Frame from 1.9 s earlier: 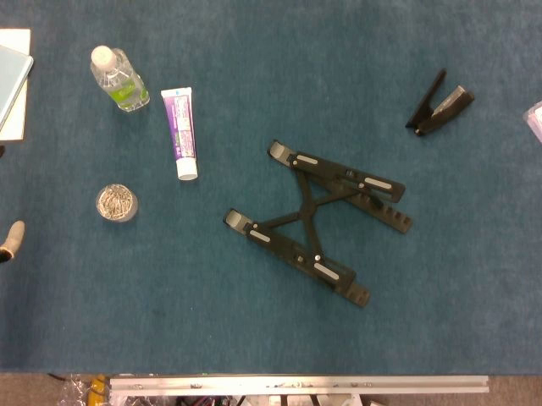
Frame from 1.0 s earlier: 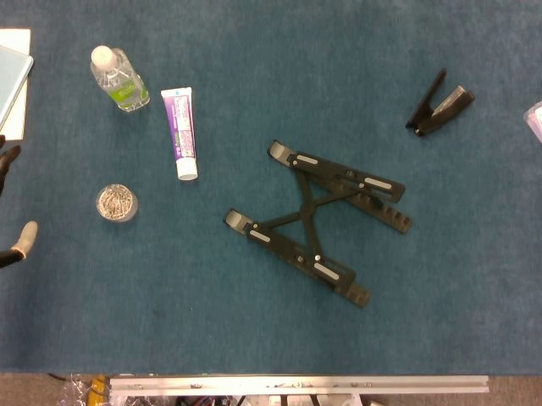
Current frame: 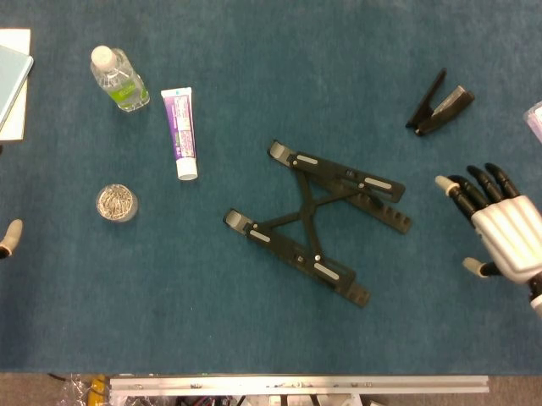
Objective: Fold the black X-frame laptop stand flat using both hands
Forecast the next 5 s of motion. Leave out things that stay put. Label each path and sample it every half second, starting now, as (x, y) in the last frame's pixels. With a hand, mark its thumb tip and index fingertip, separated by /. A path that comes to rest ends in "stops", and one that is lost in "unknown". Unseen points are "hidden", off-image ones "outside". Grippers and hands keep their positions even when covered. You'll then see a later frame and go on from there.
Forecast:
black X-frame laptop stand: (317, 219) (317, 219) (316, 217) (309, 212) (298, 202) (289, 193) (294, 196) stops
left robot hand: (19, 221)/(2, 147) (14, 222)/(0, 149) (9, 220)/(0, 149) (6, 221)/(0, 149) (4, 224)/(0, 152) (4, 226)/(0, 153) (10, 226)/(0, 153) (23, 229)/(12, 155) (32, 233)/(22, 158) (30, 236)/(21, 161) (25, 236)/(14, 160)
right robot hand: (465, 262)/(437, 179) (445, 266)/(414, 186) (405, 255)/(376, 185) (365, 238)/(326, 171) (324, 218)/(278, 149) (310, 207)/(265, 137) (324, 220)/(278, 148) (340, 232)/(292, 156) (370, 238)/(326, 158) (390, 234)/(357, 161) (354, 218)/(336, 166)

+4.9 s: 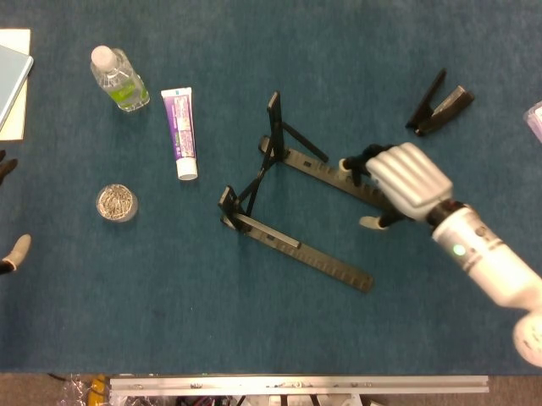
left robot hand: (27, 236)/(16, 161) (19, 235)/(7, 160) (13, 234)/(1, 159) (11, 235)/(0, 159) (10, 236)/(0, 161) (6, 238)/(0, 163) (1, 238)/(0, 163) (0, 238)/(0, 163) outside (5, 237)/(0, 162) (1, 237)/(0, 162)
right robot hand: (361, 222)/(342, 168) (327, 204)/(309, 156) (312, 191)/(295, 147) (307, 205)/(288, 162) (293, 246)/(267, 203) (275, 281)/(246, 239) (269, 276)/(243, 236) (265, 271)/(243, 232) (281, 262)/(257, 223) (324, 204)/(309, 162) (310, 190)/(296, 150)

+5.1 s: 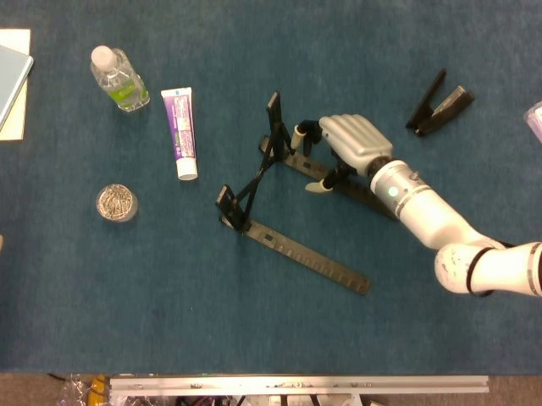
black X-frame laptop stand: (295, 199) (295, 199) (295, 198) (295, 198) (295, 198) (297, 199) (306, 204) (313, 211) stops
left robot hand: (0, 237)/(0, 162) outside outside (47, 240)/(44, 167) (129, 252)/(151, 186) (178, 267)/(215, 208) (202, 272)/(243, 215) (211, 290)/(257, 235) (204, 275)/(248, 223) (200, 259)/(243, 209) (210, 258)/(254, 210)
right robot hand: (307, 187)/(294, 147) (299, 183)/(287, 142) (302, 191)/(287, 151) (374, 198)/(360, 143) (431, 185)/(421, 106) (449, 175)/(447, 88) (461, 173)/(463, 86) (468, 171)/(473, 83) (456, 176)/(448, 94) (423, 181)/(400, 97) (395, 198)/(372, 109)

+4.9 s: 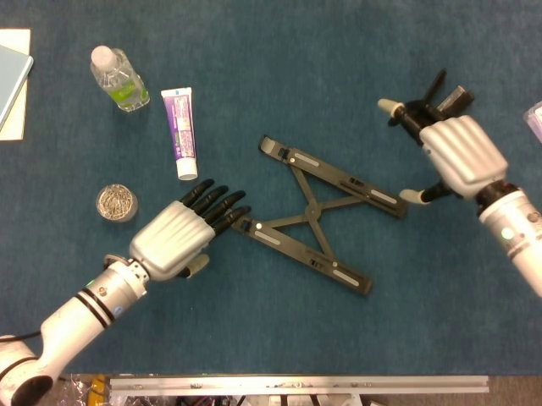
black X-frame laptop stand: (314, 215) (314, 215) (314, 215) (314, 215) (314, 215) (314, 215) (314, 215) (313, 216) (311, 219) (307, 219) (303, 223)
left robot hand: (207, 257)/(251, 209) (225, 260)/(269, 212) (246, 261)/(288, 213) (255, 257)/(296, 209) (267, 260)/(305, 210) (270, 257)/(306, 207) (273, 255)/(307, 205) (275, 254)/(309, 202) (278, 250)/(310, 198) (278, 247)/(310, 194) (278, 244)/(307, 191)
right robot hand: (401, 194)/(379, 103) (369, 217)/(340, 130) (368, 220)/(338, 138) (364, 218)/(338, 140) (357, 222)/(329, 145) (353, 226)/(324, 150) (350, 229)/(321, 155) (347, 233)/(317, 160) (341, 241)/(309, 168) (336, 247)/(303, 175) (331, 254)/(296, 180)

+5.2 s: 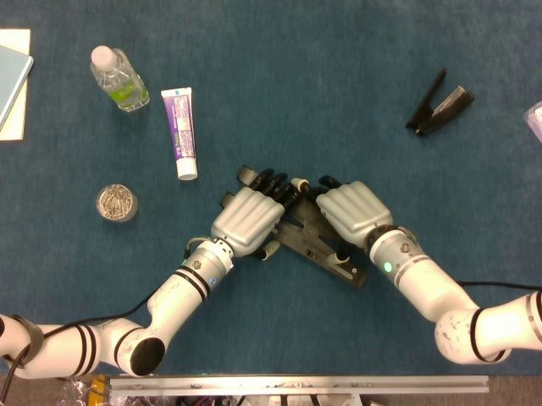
black X-frame laptop stand: (301, 226) (301, 228) (301, 228) (302, 227) (296, 225) (289, 222) (287, 219) (287, 214) stops
left robot hand: (279, 243)/(304, 191) (275, 242)/(306, 191) (279, 242)/(312, 199) (279, 241)/(313, 200) (273, 236)/(305, 201) (267, 229)/(295, 197) (264, 225)/(295, 192) (252, 214)/(286, 169) (204, 179)/(233, 124) (118, 160)/(126, 94) (42, 180)/(32, 110)
right robot hand: (329, 258)/(293, 183) (335, 250)/(300, 175) (354, 203)/(329, 112) (361, 203)/(338, 112) (357, 204)/(335, 113) (355, 206)/(332, 115) (353, 207)/(331, 116) (369, 200)/(350, 107) (424, 183)/(418, 83) (508, 178)/(520, 77) outside

